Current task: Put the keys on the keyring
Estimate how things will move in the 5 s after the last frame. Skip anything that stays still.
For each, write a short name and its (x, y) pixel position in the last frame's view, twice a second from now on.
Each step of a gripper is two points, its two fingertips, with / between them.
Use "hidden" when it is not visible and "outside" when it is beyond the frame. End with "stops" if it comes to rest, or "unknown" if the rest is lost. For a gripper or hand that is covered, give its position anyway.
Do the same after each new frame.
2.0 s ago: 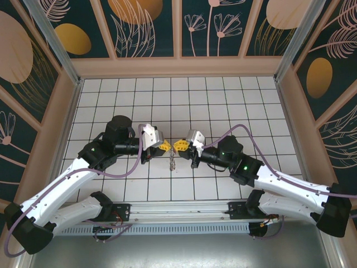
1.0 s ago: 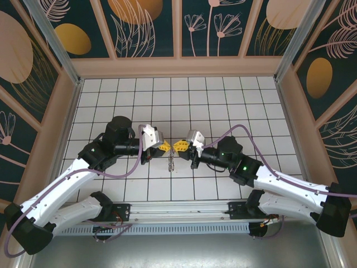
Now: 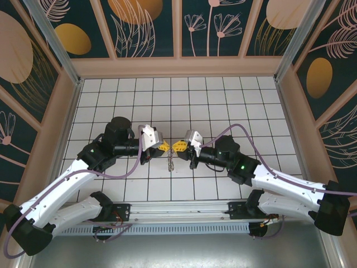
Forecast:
key with red tag: (172, 152) (172, 153) (171, 154) (171, 155) (171, 157) (172, 158) (176, 158) (178, 158) (178, 157) stops
robot's right gripper: (173, 147)/(173, 147) (172, 148)/(172, 148) (172, 149)/(172, 149) (172, 151)/(172, 151) (173, 151)/(173, 151) (174, 151)/(174, 151) (174, 151)/(174, 150) (180, 152)/(180, 152) (179, 151)/(179, 150) stops

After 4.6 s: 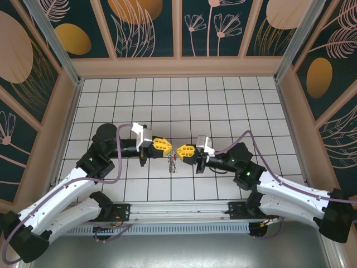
metal keyring holder with rings: (172, 160) (172, 161) (173, 161) (173, 160) (169, 154) (168, 150) (164, 151) (160, 159) (160, 159) hidden hidden
key with red tag: (175, 156) (175, 156) (175, 155) (178, 153) (189, 149) (195, 155) (193, 159) (191, 161) (189, 162) hidden hidden
robot's left gripper: (172, 147)/(172, 147) (172, 147)/(172, 147) (172, 147)/(172, 147) (172, 146)/(172, 146) (168, 143)/(168, 143) (171, 138)/(171, 138) (167, 133)/(167, 133) (164, 137)/(166, 138) (152, 129)/(166, 134) (137, 139)/(151, 139) (126, 134)/(139, 132)
robot's right gripper: (177, 152)/(177, 151) (177, 151)/(177, 151) (177, 150)/(177, 150) (179, 148)/(179, 148) (193, 141)/(193, 141) (196, 151)/(196, 151) (197, 156)/(197, 156) (197, 160)/(197, 160) (187, 162)/(195, 157) (159, 169)/(163, 161) (154, 175)/(157, 168)

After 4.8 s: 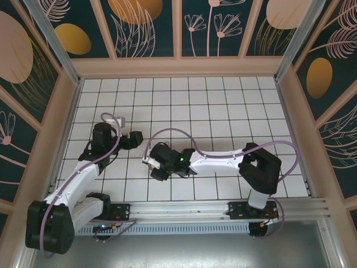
metal keyring holder with rings: hidden hidden hidden (160, 159) (160, 158) (160, 158) (161, 157) (161, 155) (162, 154) (163, 154) (167, 154)
robot's left gripper: (128, 135)/(141, 134) (125, 133)/(138, 132) (124, 132)/(138, 131) (124, 132)/(138, 131) (124, 132)/(138, 130) (124, 131)/(137, 130) (124, 131)/(137, 130) (124, 131)/(137, 130) (123, 130)/(137, 129) (125, 129)/(138, 129) (136, 124)/(144, 128)
robot's right gripper: (155, 173)/(158, 165) (154, 176)/(157, 170) (158, 177)/(160, 172) (160, 176)/(162, 172) (159, 175)/(162, 169) (160, 175)/(162, 170) (161, 176)/(164, 171) (164, 173)/(166, 170) (169, 168)/(169, 168) (170, 167)/(170, 167) (169, 154)/(169, 154)

